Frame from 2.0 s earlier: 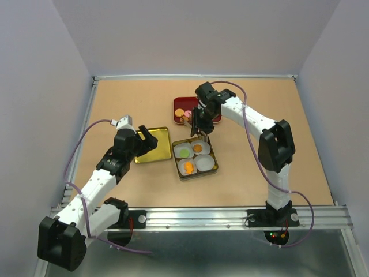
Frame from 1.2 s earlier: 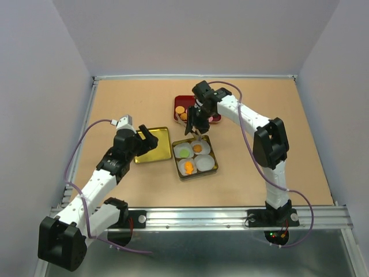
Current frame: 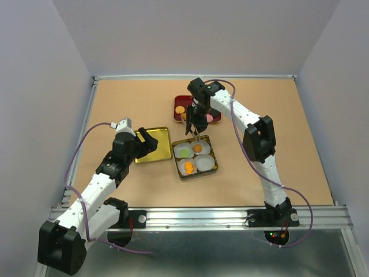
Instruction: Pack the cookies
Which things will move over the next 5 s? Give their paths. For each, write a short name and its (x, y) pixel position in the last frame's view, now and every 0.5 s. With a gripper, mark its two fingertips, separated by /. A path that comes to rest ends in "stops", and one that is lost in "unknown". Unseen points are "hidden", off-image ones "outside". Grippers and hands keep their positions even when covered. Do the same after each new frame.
round orange cookie: (184, 117) (191, 115) hidden (224, 103) (224, 103) (224, 103) (224, 103) (225, 102) (226, 102) (222, 113) (217, 127)
metal tongs: (192, 124) (194, 124) (203, 118) (231, 103) (232, 100) (231, 103) (231, 107) (230, 107) (230, 107) (229, 120) (228, 137)
robot's right gripper: (186, 135)/(193, 136) (189, 136)/(192, 136) (194, 129)/(197, 130) (224, 109)/(228, 111) (226, 104)/(231, 108) (226, 110)/(231, 114) (226, 113)/(231, 117) (226, 113)/(230, 117) (226, 112)/(230, 115) (225, 108)/(229, 111) (225, 115)/(229, 118)

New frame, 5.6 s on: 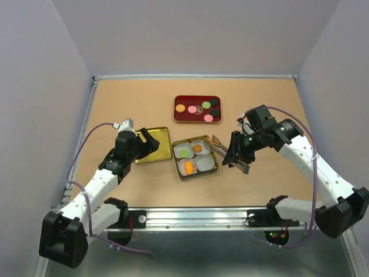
round orange cookie: (212, 142) (204, 161) (205, 160) (204, 161) (203, 164) stops
metal tongs: (227, 155) (221, 172) (220, 171) (219, 171) (217, 161) (219, 133) (232, 119) (237, 125) (237, 131) stops
robot's left gripper: (145, 148)/(158, 142) (144, 148)/(158, 142) (144, 149)/(157, 142) (144, 149)/(157, 143) (144, 149)/(157, 142) (144, 149)/(157, 142) (143, 145)/(157, 139) (143, 146)/(157, 140) (143, 147)/(157, 141) (135, 149)/(149, 141) (123, 152)/(136, 143)
robot's right gripper: (222, 164)/(227, 166) (216, 183)/(221, 185) (215, 181)/(220, 182) (214, 181)/(221, 183) (214, 180)/(222, 182) (207, 140)/(216, 141) (233, 122)/(240, 125) (231, 133)/(238, 136) (229, 139)/(242, 143) (232, 136)/(247, 141) (222, 130)/(239, 136)

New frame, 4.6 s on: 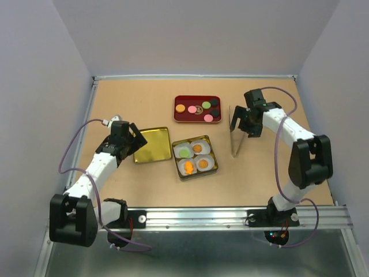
snowman tin lid with gold inside: (152, 145) (152, 145) (150, 145) (149, 140) (147, 126) (145, 109) (140, 96) (137, 95) (139, 95) (140, 93) (136, 90)
robot's left gripper: (131, 150)/(145, 141) (124, 153)/(135, 145) (128, 149)/(133, 146) (132, 146)/(132, 146) (127, 120)/(127, 120) (124, 110)/(124, 110) (113, 94)/(113, 94) (110, 98)/(110, 98) (110, 97)/(110, 97) (110, 91)/(110, 91) (102, 87)/(102, 87)
robot's right gripper: (232, 131)/(248, 136) (222, 135)/(239, 141) (222, 142)/(238, 147) (222, 143)/(238, 148) (204, 123)/(214, 127) (202, 99)/(199, 111) (182, 101)/(177, 121) (169, 87)/(159, 105) (177, 81)/(162, 96) (165, 89)/(152, 104) (173, 106)/(163, 120)

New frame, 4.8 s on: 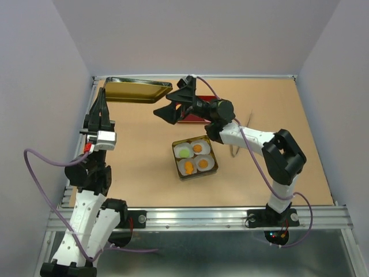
snowman tin lid with gold inside: (137, 91) (134, 90) (144, 92) (150, 90) (164, 101) (178, 118) (181, 120) (166, 105) (142, 96) (140, 96) (140, 99)
robot's left gripper: (104, 86)/(104, 86) (101, 85)/(101, 85) (113, 82)/(113, 82) (122, 81)/(122, 81) (140, 91)/(140, 91) (162, 120)/(162, 120) (170, 124)/(170, 124) (141, 105)/(141, 105) (120, 96)/(120, 96) (108, 92)/(108, 92) (109, 94)/(109, 94)
robot's right gripper: (166, 96)/(154, 110) (191, 105)/(184, 116) (178, 109)/(189, 100) (183, 106)/(195, 91) (196, 114)/(212, 101) (204, 120)/(224, 108) (203, 89)/(222, 90) (177, 105)/(183, 122) (175, 79)/(161, 101) (181, 75)/(162, 94) (163, 79)/(151, 94)

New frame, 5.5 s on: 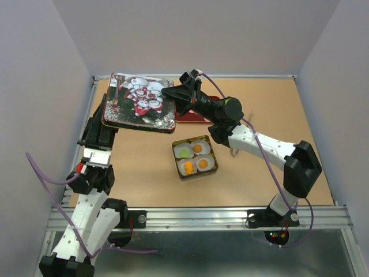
snowman tin lid with gold inside: (140, 103) (156, 78) (177, 68) (203, 113) (206, 140) (206, 147) (205, 150) (203, 154) (200, 156) (200, 157) (199, 160)
robot's left gripper: (109, 93)/(109, 93) (91, 96)/(114, 100) (91, 95)/(117, 98) (150, 91)/(164, 98) (168, 136)/(175, 137) (173, 150)/(180, 149) (170, 152)/(179, 149) (170, 155)/(179, 152) (171, 156)/(180, 153) (172, 157)/(181, 154) (173, 159)/(182, 156)
robot's right gripper: (160, 92)/(159, 92) (167, 92)/(165, 93) (197, 56)/(196, 57) (213, 108)/(213, 109) (213, 127)/(213, 128) (212, 135)/(212, 136) (210, 140)/(210, 141) (210, 138)/(210, 144) (210, 145)/(212, 152) (211, 150)/(214, 155) (215, 156)/(218, 159)

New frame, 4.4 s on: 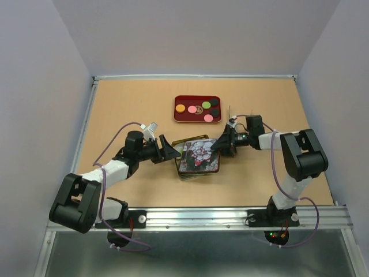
snowman tin lid with gold inside: (200, 156) (199, 160) (198, 160) (198, 156) (197, 157) (197, 160) (199, 163) stops
robot's right gripper: (211, 149)/(213, 154) (214, 155)/(217, 159) (215, 156)/(217, 159) (214, 147)/(215, 148) (215, 151)/(215, 152) (217, 162)/(217, 162) (216, 151)/(216, 151) (217, 144)/(224, 150) (218, 162)/(218, 162) (212, 195)/(212, 195) (210, 189)/(210, 189)

